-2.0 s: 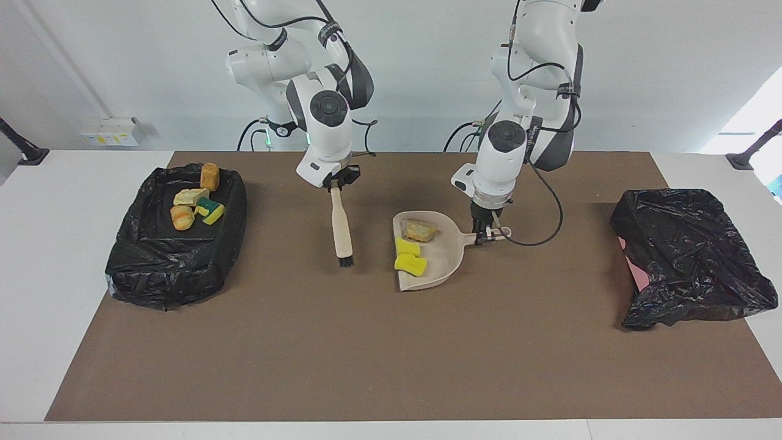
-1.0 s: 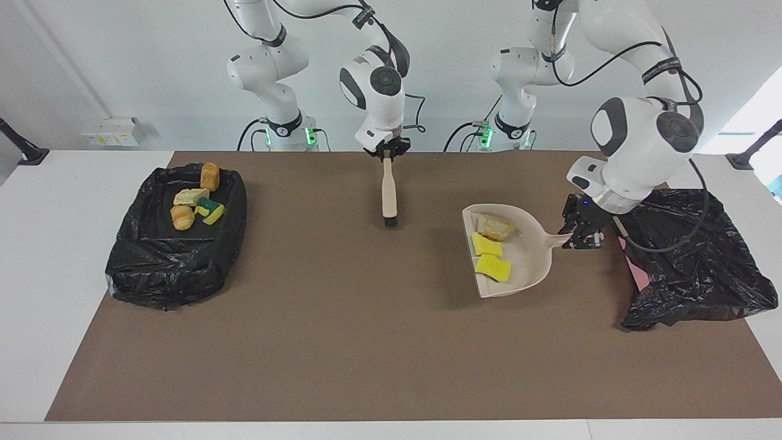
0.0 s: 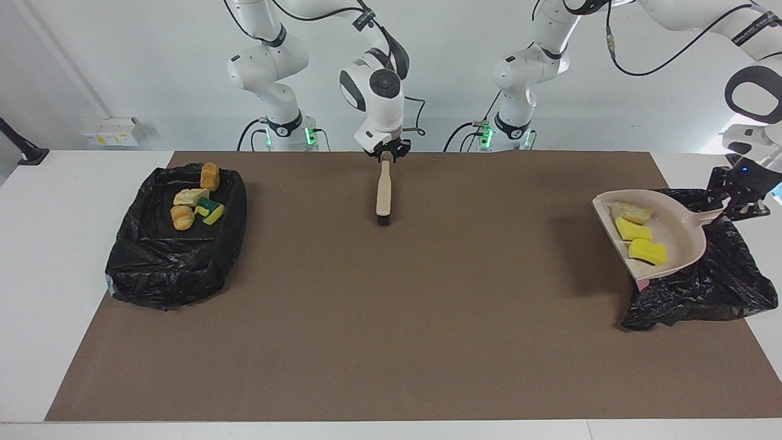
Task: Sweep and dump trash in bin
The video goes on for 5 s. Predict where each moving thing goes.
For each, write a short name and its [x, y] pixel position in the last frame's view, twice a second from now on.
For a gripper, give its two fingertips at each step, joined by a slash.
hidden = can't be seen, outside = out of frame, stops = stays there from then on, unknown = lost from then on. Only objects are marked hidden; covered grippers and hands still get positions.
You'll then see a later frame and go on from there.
beige dustpan: [653, 233] [706, 232] [728, 232] [741, 226] [752, 219] [740, 212] [693, 209] [611, 216] [540, 229] [473, 245] [421, 264]
brown bread piece: [632, 213] [682, 214] [700, 215] [684, 222] [662, 231] stops
yellow sponge: [633, 230] [688, 231] [707, 232] [709, 237] [708, 242] [707, 247] stops
yellow sponge: [648, 252] [705, 251] [721, 252] [722, 253] [721, 255] [712, 259] [705, 262] stops
robot's left gripper: [711, 212]/[719, 222] [771, 202]/[781, 211] outside outside outside outside [747, 157]/[756, 167] [660, 174]/[669, 183] [571, 184]/[581, 192] [497, 195]/[508, 200] [427, 213]/[438, 217]
robot's right gripper: [381, 161]/[394, 161] [353, 184]/[384, 185] [303, 213]/[339, 215] [241, 215]/[280, 218] [170, 168]/[214, 170] [157, 125]/[201, 128] [160, 129]/[205, 131] stops

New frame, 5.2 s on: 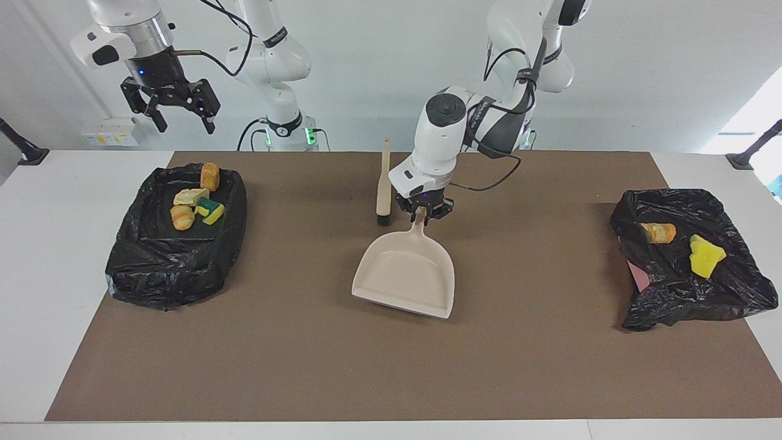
beige dustpan: [406, 271] [397, 288] [395, 298] stops
robot's left gripper: [413, 221]/[425, 224] [395, 242]/[406, 244] [389, 248]/[419, 251] [445, 255]/[480, 253] [517, 246]/[555, 248] [579, 231]/[619, 236] [601, 208]/[642, 209] [604, 181]/[645, 180] [601, 171]/[643, 170] stops

